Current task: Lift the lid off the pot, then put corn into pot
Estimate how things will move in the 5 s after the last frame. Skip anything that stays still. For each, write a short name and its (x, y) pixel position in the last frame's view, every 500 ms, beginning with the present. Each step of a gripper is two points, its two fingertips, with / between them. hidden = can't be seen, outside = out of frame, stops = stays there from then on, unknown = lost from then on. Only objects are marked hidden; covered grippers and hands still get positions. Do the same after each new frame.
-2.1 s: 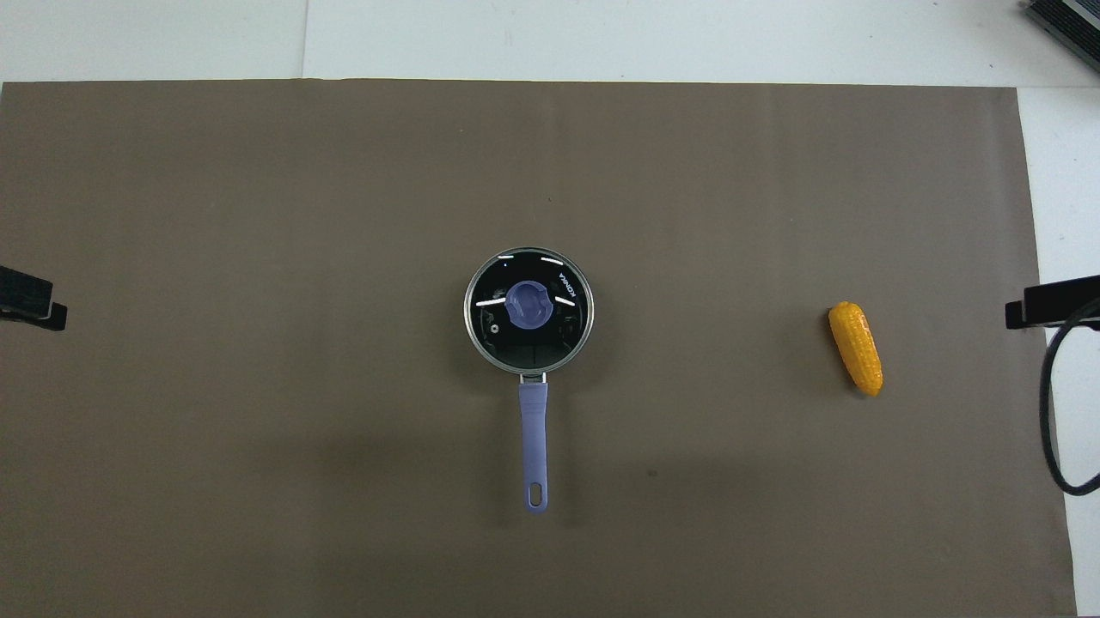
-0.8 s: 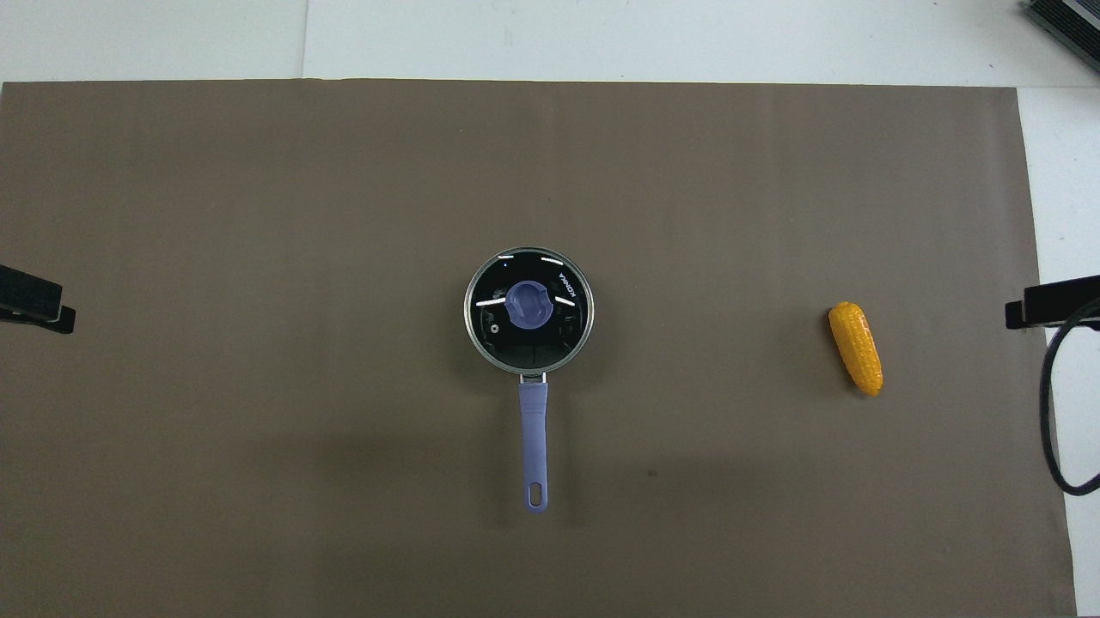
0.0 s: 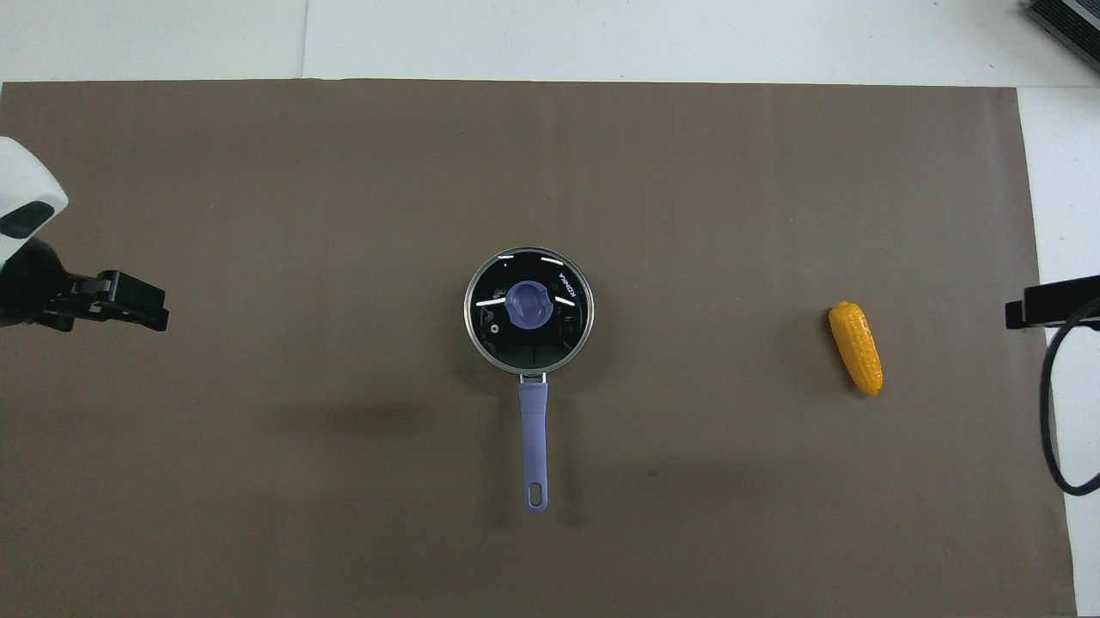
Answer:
robot's left gripper: (158, 318)/(69, 320) (222, 315)/(140, 311) (314, 311)/(234, 309) (408, 324)/(330, 327) (489, 328)/(416, 337) (542, 317)/(472, 329) (553, 306)/(486, 320) (558, 304)/(492, 319) (561, 297)/(495, 313) (558, 298)/(494, 313) (550, 304)/(509, 313)

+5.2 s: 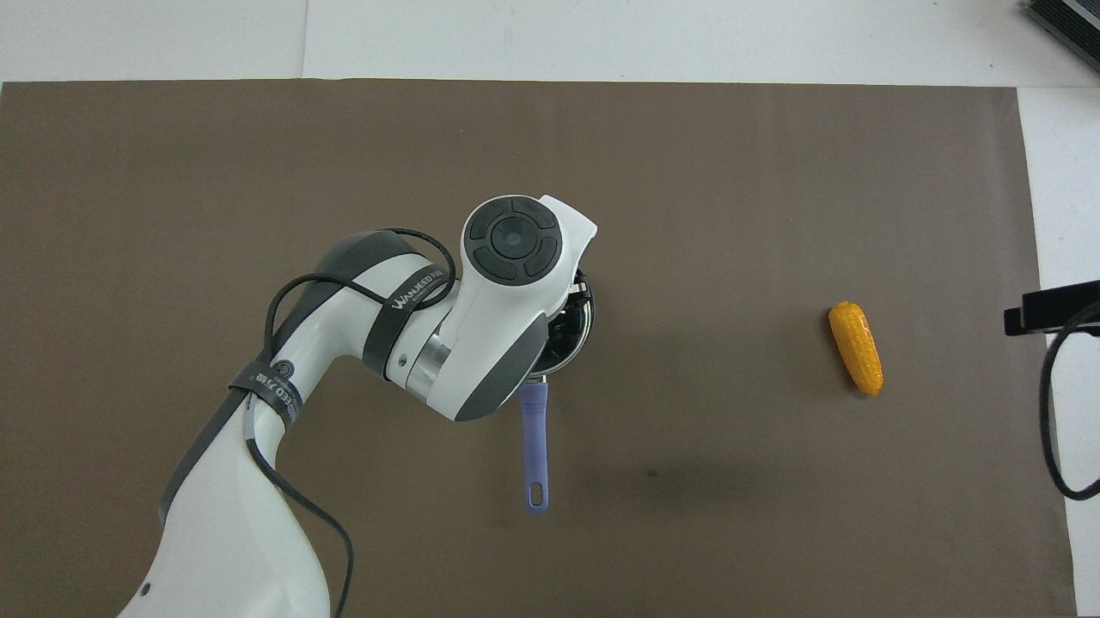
glass lid with blue knob: (529, 309) (510, 288) (406, 253) (273, 249) (182, 264) (167, 327) (167, 368) (169, 388) (177, 387) stops
yellow corn cob: (856, 347) (856, 347) (856, 347) (856, 347) (856, 347) (856, 347) (859, 296) (785, 274) (648, 282) (552, 304) (517, 324)
robot's left gripper: (550, 304)/(508, 313) (533, 277)/(494, 287) (426, 241)/(383, 246) (291, 246)/(248, 244) (197, 264)/(156, 260) (183, 323)/(144, 319) (186, 372)/(150, 370) (180, 386)/(146, 386) (190, 384)/(134, 383) (182, 355)/(119, 354) (211, 312)/(145, 315)
robot's right gripper: outside/(1015, 321) (1047, 296)/(958, 289) (926, 269)/(858, 268) (881, 311)/(824, 323) (872, 320)/(820, 335) (854, 330)/(832, 336) (876, 280)/(851, 285) (802, 246)/(773, 247) (660, 264)/(632, 257) (556, 266)/(530, 260) (532, 286)/(507, 281)

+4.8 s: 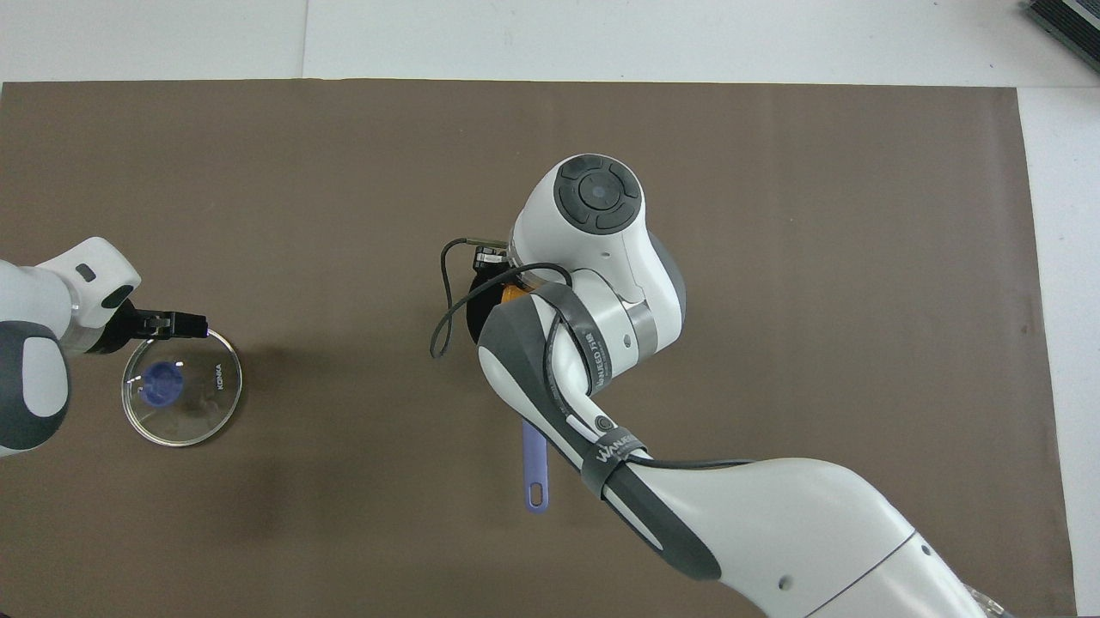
yellow corn cob: (514, 323) (521, 326) hidden (545, 316) stops
robot's left gripper: (199, 326)/(135, 327) (195, 291)/(124, 297) (163, 276)/(85, 283) (115, 278)/(26, 284) (98, 280)/(2, 284) (68, 293)/outside stops
robot's right gripper: (529, 286)/(504, 281) (536, 290)/(511, 285) (547, 303)/(511, 297) (586, 263)/(520, 247) (761, 224)/(684, 201) (952, 237)/(861, 215) (1074, 314)/(968, 297) (1098, 327)/(995, 306) outside/(1004, 308) outside/(1010, 306) outside/(1011, 306)

